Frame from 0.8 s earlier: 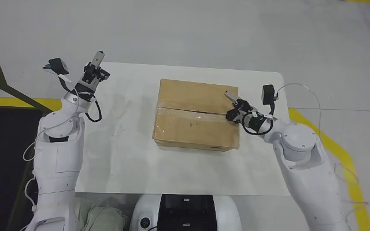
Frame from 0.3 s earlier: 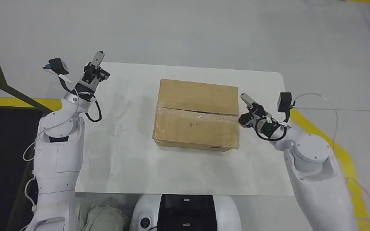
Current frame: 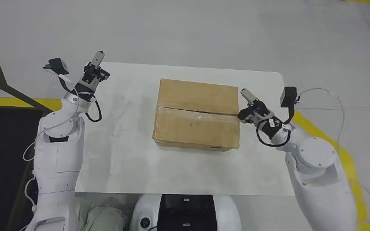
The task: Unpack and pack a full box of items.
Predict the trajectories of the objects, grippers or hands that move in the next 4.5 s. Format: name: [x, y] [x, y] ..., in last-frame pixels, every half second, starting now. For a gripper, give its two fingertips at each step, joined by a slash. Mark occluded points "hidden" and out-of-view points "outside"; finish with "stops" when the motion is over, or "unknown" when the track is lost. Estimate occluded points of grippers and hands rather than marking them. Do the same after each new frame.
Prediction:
robot's right gripper: [243, 89]/[241, 112] [188, 94]/[197, 112] [166, 95]/[179, 112] [164, 95]/[177, 114] [182, 97]/[194, 114] [208, 97]/[216, 116] [232, 97]/[238, 118] [255, 97]/[255, 119] [282, 92]/[276, 111] [283, 91]/[277, 110]

